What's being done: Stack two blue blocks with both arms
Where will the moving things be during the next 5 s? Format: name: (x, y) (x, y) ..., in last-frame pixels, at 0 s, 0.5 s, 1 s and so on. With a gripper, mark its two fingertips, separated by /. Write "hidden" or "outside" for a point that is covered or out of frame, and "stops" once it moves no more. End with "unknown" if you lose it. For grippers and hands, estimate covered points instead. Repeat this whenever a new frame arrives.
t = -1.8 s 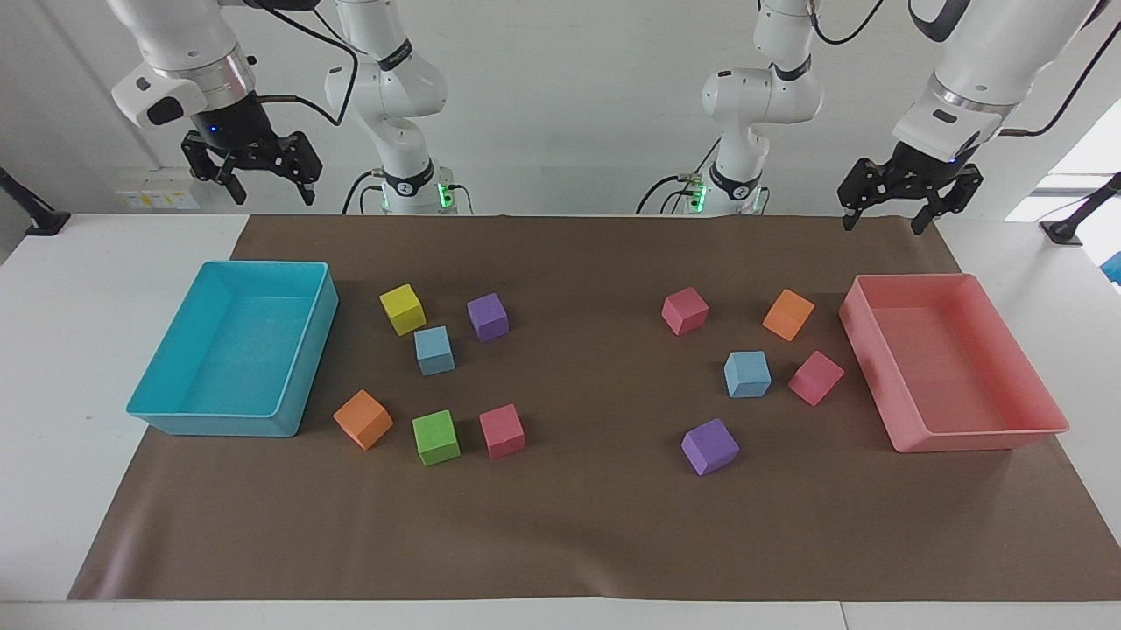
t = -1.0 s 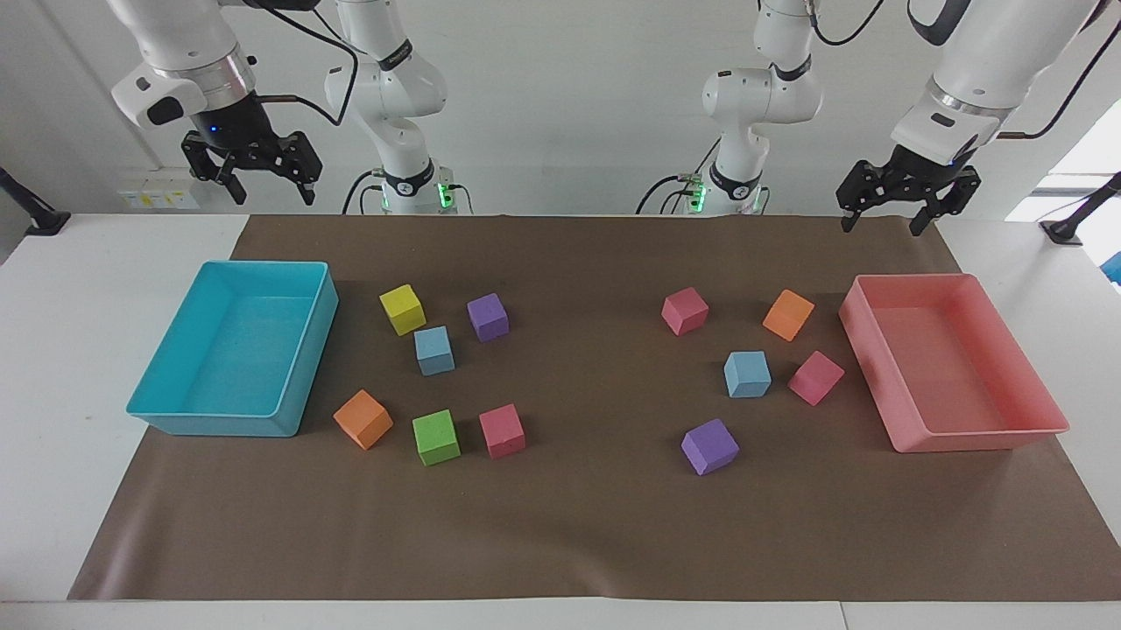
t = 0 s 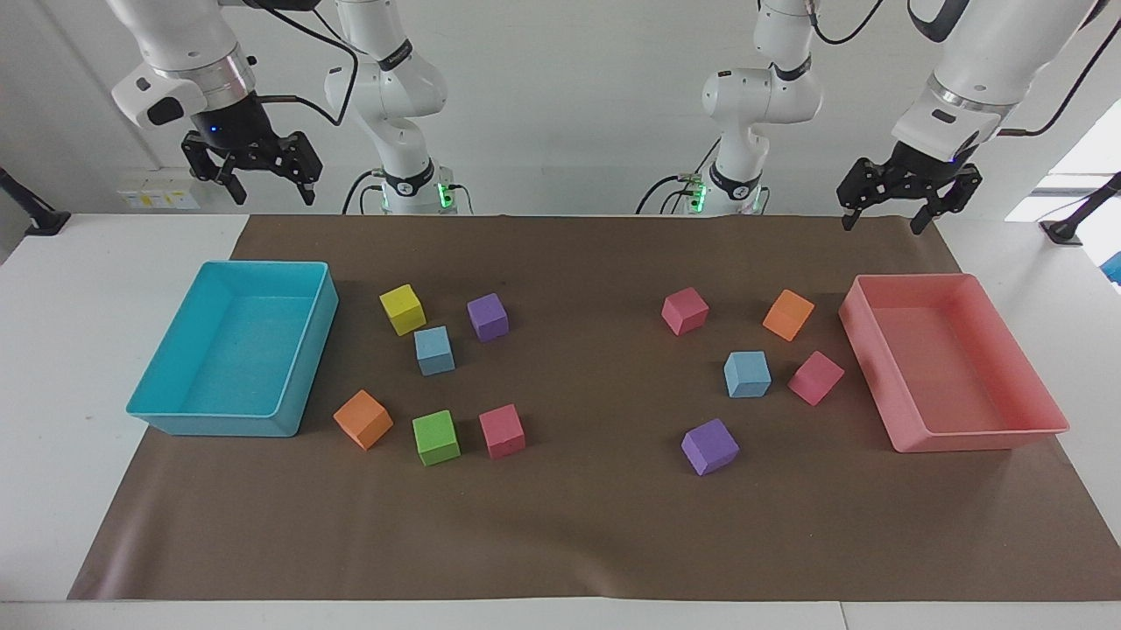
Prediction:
light blue block: (434, 350) (434, 350) (434, 350) (434, 350) (434, 350) (434, 350) (434, 350) (436, 351) (435, 343) (434, 328) (469, 324)
robot's right gripper: (243, 200)/(307, 201) (244, 200)/(307, 202) (297, 248)/(359, 245) (358, 314)/(414, 307) (387, 346)/(438, 338) (406, 360)/(454, 352) (409, 364)/(455, 357) (423, 364)/(452, 361) (424, 363)/(453, 360) (415, 331)/(447, 327) (445, 331)/(478, 326)

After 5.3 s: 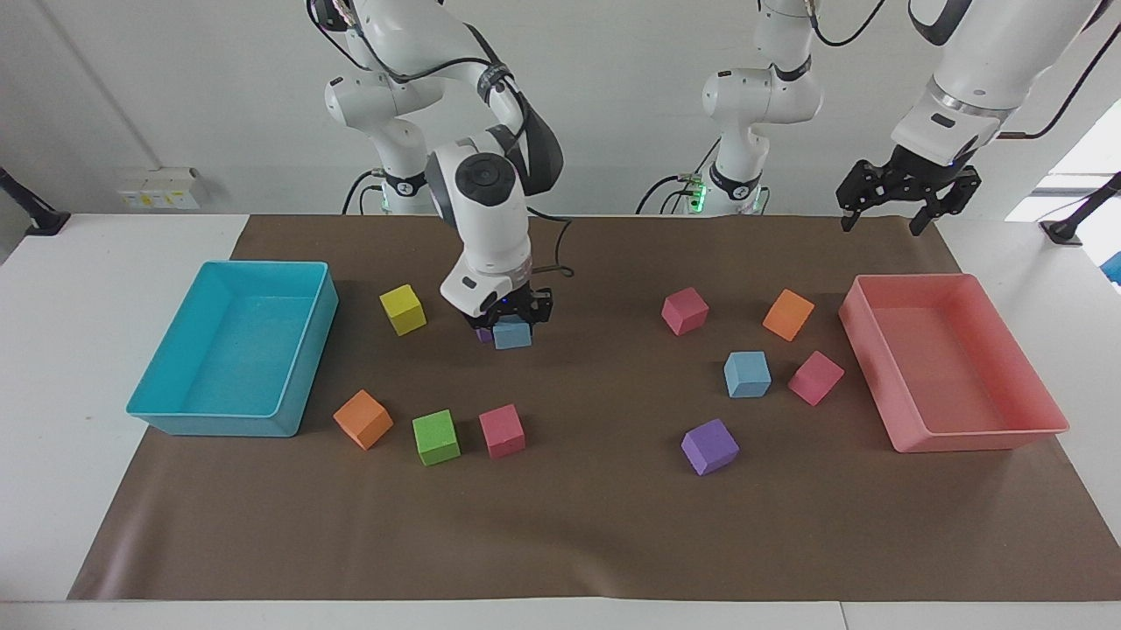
light blue block: (511, 327) (560, 334) (593, 344) stops
robot's left gripper: (851, 227)/(915, 230) (851, 227)/(915, 230) (851, 227)/(915, 230) (853, 227)/(917, 229) (854, 228)/(917, 230) (851, 230)/(916, 233) (850, 239)/(915, 243) (820, 289)/(884, 294) (780, 327)/(838, 334) (750, 357)/(803, 364) (729, 370)/(779, 375)
robot's right gripper: (498, 337)/(529, 334) (572, 350)/(602, 349) (576, 358)/(605, 359) (575, 355)/(603, 356) (578, 352)/(605, 353) (571, 348)/(614, 348) (575, 332)/(624, 331) (563, 313)/(615, 312) (571, 313)/(595, 309) (561, 322)/(562, 322) (547, 334)/(547, 333)

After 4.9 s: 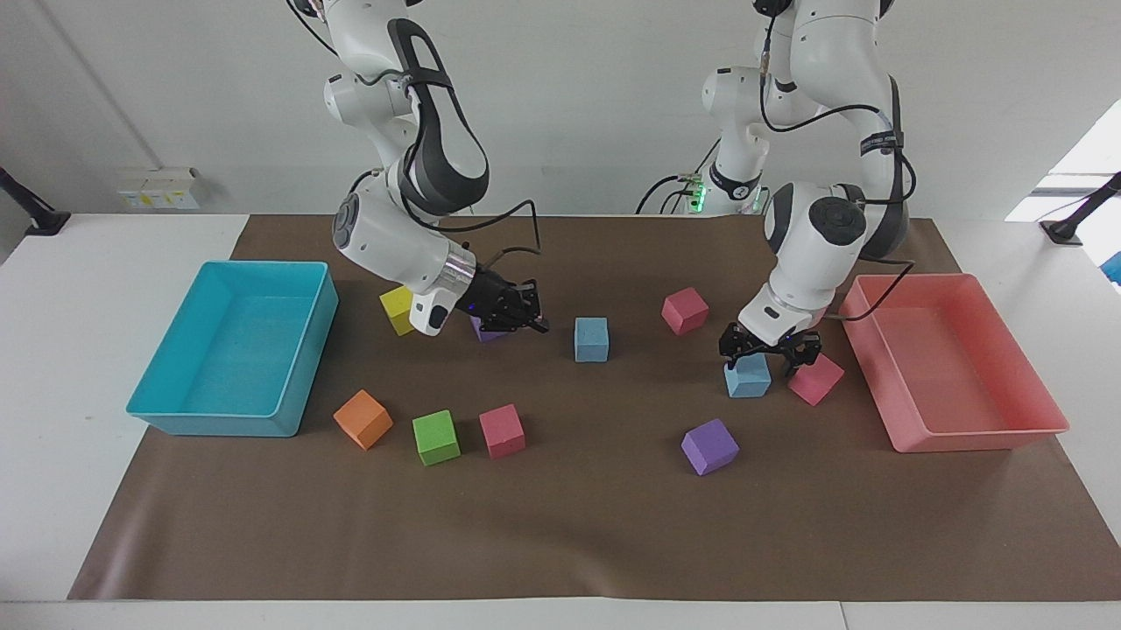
light blue block: (746, 373) (746, 373) (746, 373) (746, 373) (747, 374) (733, 365) (699, 350) (650, 332) (595, 320) stops
robot's left gripper: (731, 370)/(781, 375) (727, 373)/(775, 377) (723, 377)/(771, 382) (723, 376)/(770, 380) (727, 379)/(765, 382) (722, 376)/(753, 378) (669, 347)/(700, 348) (603, 326)/(635, 327) (578, 322)/(609, 324) stops
robot's right gripper: (546, 331)/(546, 331) (555, 345)/(555, 345) stops

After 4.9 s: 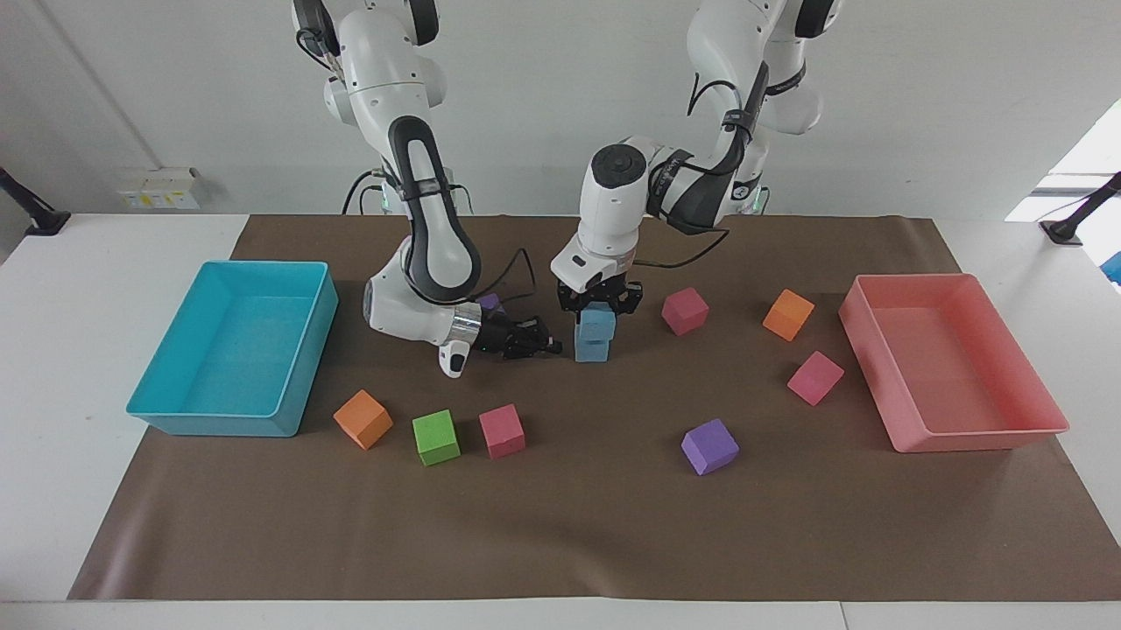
robot's left gripper: (577, 321)/(607, 323) (575, 323)/(604, 324) (576, 324)/(605, 325) (576, 324)/(605, 326) (573, 324)/(611, 326) (567, 322)/(614, 324) (571, 298)/(620, 302) (659, 291)/(713, 296) (770, 292)/(827, 300) (823, 251)/(887, 258) (851, 221)/(917, 227)
robot's right gripper: (560, 350)/(560, 350) (560, 350)/(560, 350) (560, 350)/(560, 350) (560, 350)/(560, 350) (560, 350)/(560, 350) (560, 350)/(560, 350) (561, 350)/(561, 350) (541, 342)/(541, 342) (480, 348)/(510, 331) (404, 340)/(453, 323) (314, 301)/(369, 297)

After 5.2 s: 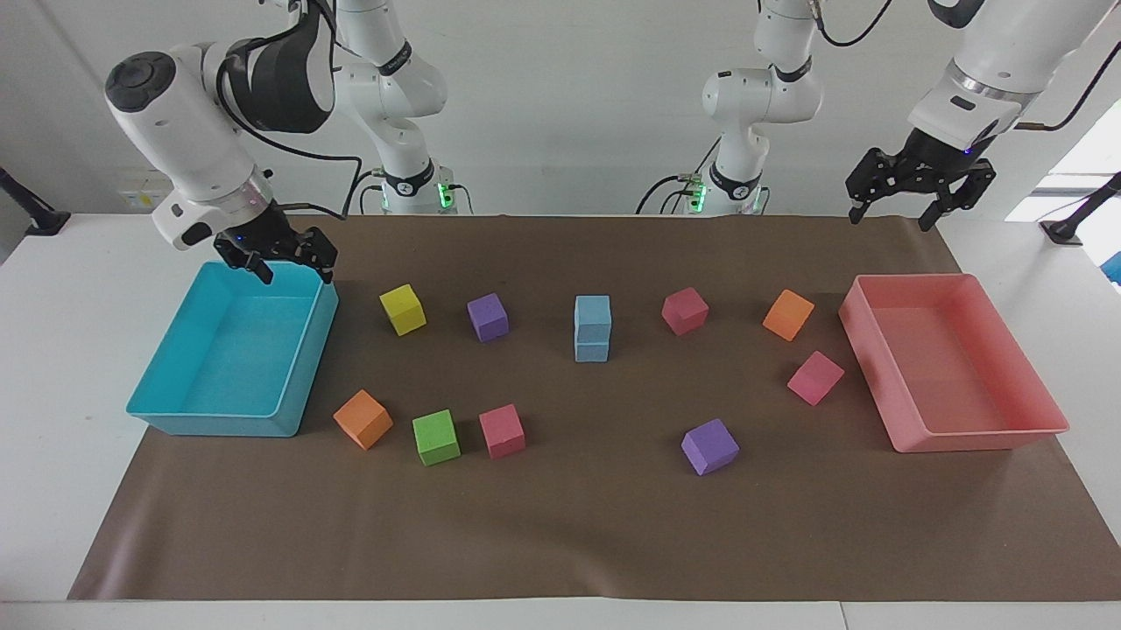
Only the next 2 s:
robot's right gripper: (275, 283)/(331, 282) (239, 247)/(300, 248) (212, 199)/(276, 202) (216, 189)/(282, 191) (220, 190)/(286, 192)

